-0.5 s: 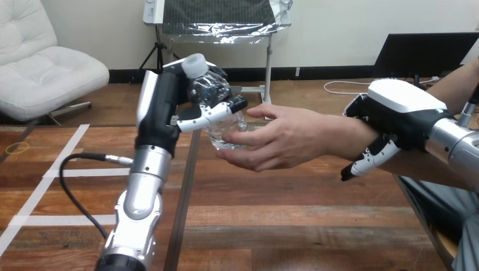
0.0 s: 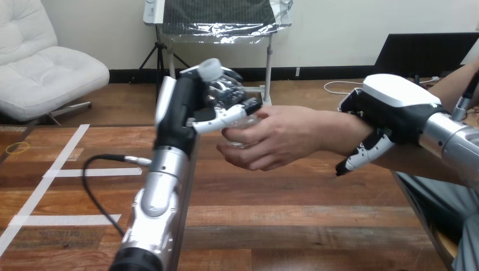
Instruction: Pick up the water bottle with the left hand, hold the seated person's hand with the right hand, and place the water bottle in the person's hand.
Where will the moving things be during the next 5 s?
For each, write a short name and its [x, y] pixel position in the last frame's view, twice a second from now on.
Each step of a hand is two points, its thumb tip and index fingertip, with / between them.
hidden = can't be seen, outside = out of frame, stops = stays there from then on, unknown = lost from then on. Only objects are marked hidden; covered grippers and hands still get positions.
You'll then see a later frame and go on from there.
clear water bottle with white cap: [229, 106] [233, 105] [236, 105] [240, 104] [243, 102] [248, 93] [258, 81] [264, 71] [266, 75] [268, 80] [269, 83]
left robot hand: [260, 103]/[242, 78] [264, 102]/[245, 77] [268, 100]/[248, 76] [271, 98]/[251, 75] [273, 95]/[253, 73] [278, 88]/[258, 63] [285, 73]/[263, 38] [283, 58]/[255, 25] [267, 50]/[252, 22] [246, 46]/[249, 21] [235, 47]/[241, 21]
right robot hand: [338, 172]/[339, 111] [337, 171]/[339, 109] [336, 170]/[338, 108] [336, 169]/[339, 107] [337, 167]/[340, 106] [338, 166]/[343, 104] [333, 165]/[345, 103] [327, 160]/[343, 100] [325, 160]/[337, 103] [324, 150]/[331, 99] [324, 131]/[328, 83]
human hand: [253, 112]/[223, 133] [254, 111]/[225, 132] [255, 110]/[228, 131] [257, 109]/[230, 130] [259, 107]/[231, 128] [261, 100]/[235, 122] [266, 89]/[240, 109] [265, 81]/[244, 95] [267, 84]/[244, 96] [270, 88]/[244, 97] [271, 90]/[246, 100]

